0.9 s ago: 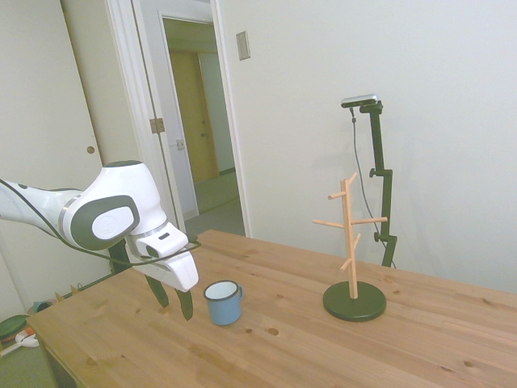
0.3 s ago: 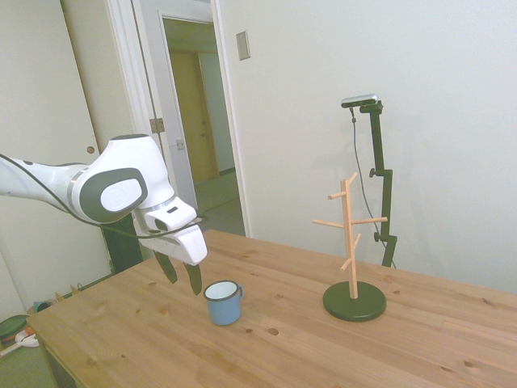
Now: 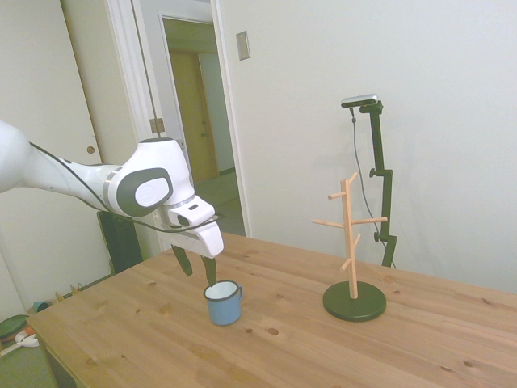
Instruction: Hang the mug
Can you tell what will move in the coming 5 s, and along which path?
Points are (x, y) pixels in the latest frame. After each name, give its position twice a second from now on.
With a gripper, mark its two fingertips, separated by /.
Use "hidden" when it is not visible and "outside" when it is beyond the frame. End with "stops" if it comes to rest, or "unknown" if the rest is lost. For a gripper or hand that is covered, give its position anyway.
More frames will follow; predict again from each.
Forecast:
blue enamel mug: (224, 303) (224, 303) (224, 303) (224, 303) (226, 300) (231, 292) (236, 284) (259, 261) (286, 235) (293, 231) (296, 217)
gripper: (212, 282)/(191, 273) (219, 291)/(199, 284) (219, 297)/(200, 291) (222, 298)/(205, 291) (221, 299)/(215, 296) (221, 302)/(220, 302) (225, 287)/(225, 287) (258, 254)/(258, 254) (273, 234)/(273, 234) (280, 229)/(280, 229) (284, 216)/(284, 216)

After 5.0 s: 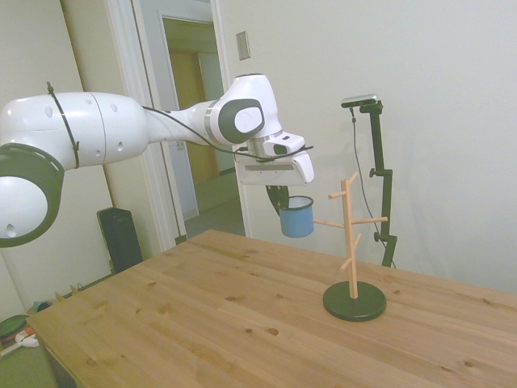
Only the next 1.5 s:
blue enamel mug: (296, 217) (303, 228) (309, 239) (316, 251)
gripper: (284, 216)/(284, 216) (291, 222)/(291, 222) (298, 236)/(298, 236) (299, 245)/(299, 245)

